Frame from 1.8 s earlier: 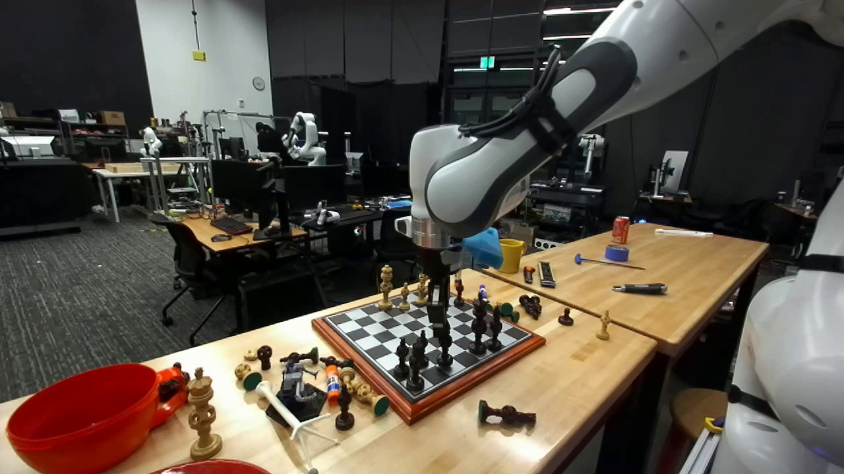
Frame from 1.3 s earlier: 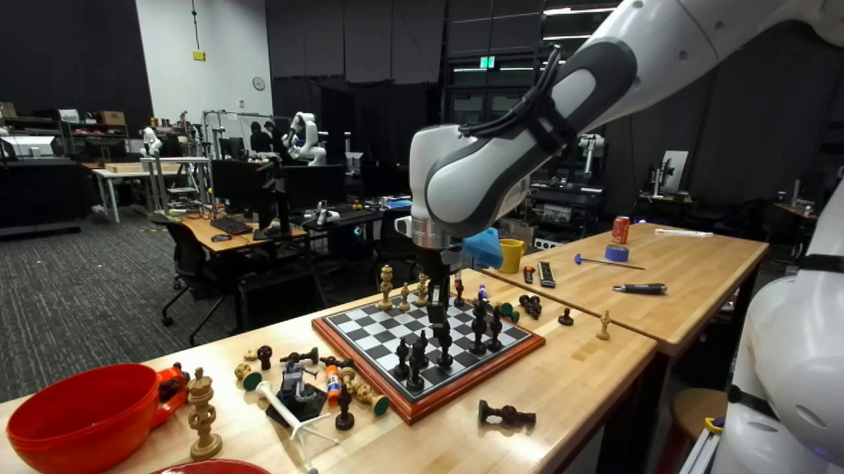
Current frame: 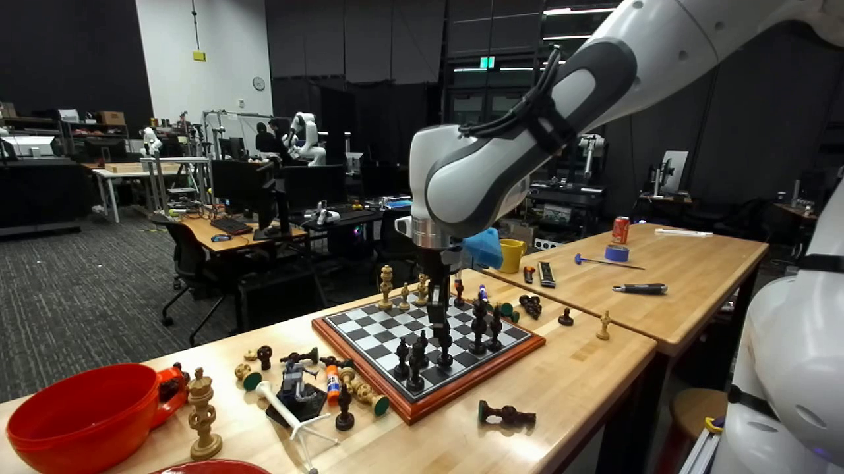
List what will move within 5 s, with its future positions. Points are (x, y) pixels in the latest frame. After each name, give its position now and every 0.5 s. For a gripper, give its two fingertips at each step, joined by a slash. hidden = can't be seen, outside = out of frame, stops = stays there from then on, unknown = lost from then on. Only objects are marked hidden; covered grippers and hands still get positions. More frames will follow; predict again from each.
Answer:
black chess bishop: (444, 345) (444, 345) (444, 345) (445, 345) (447, 352) (495, 394) (520, 415) (528, 419) stops
dark chess piece with green base: (506, 415) (506, 415) (506, 415) (506, 415) (506, 415) (522, 435) hidden hidden hidden hidden hidden
gripper: (439, 331)/(438, 336) (439, 331)/(438, 336) (439, 331)/(438, 336) (439, 331)/(438, 337) (442, 338)/(442, 343) (489, 401)/(507, 424) (501, 417)/(551, 440) (524, 427)/(585, 430) (530, 422)/(589, 405) (511, 411)/(565, 380) (481, 375)/(536, 342)

